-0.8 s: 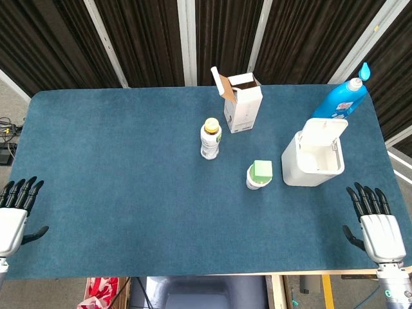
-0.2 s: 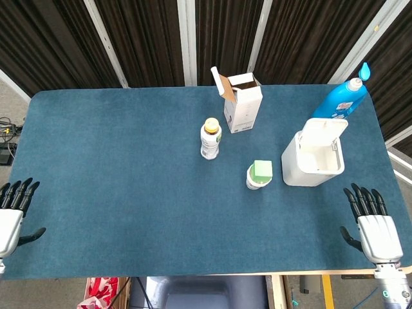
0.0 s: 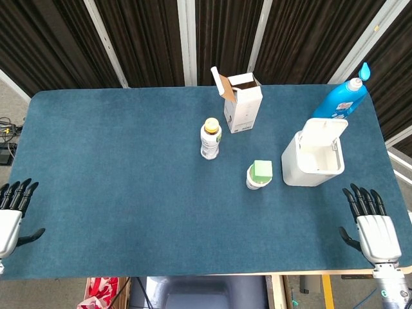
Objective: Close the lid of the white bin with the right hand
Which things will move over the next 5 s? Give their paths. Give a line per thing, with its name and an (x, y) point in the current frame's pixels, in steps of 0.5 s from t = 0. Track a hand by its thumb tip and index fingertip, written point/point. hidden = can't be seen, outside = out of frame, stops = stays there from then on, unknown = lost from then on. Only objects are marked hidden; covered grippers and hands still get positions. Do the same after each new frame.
white bin lid: (323, 131) (323, 131) (323, 131) (323, 131) (323, 132) (322, 133) (322, 141) (320, 149) stops
right robot hand: (340, 227)/(343, 189) (337, 211)/(346, 170) (321, 177)/(327, 140) (308, 148)/(313, 115) (310, 145)/(317, 115) (312, 149)/(319, 118) (310, 162)/(313, 136) (309, 175)/(310, 152) (309, 180)/(308, 157) (311, 181)/(310, 157) (317, 177)/(316, 149)

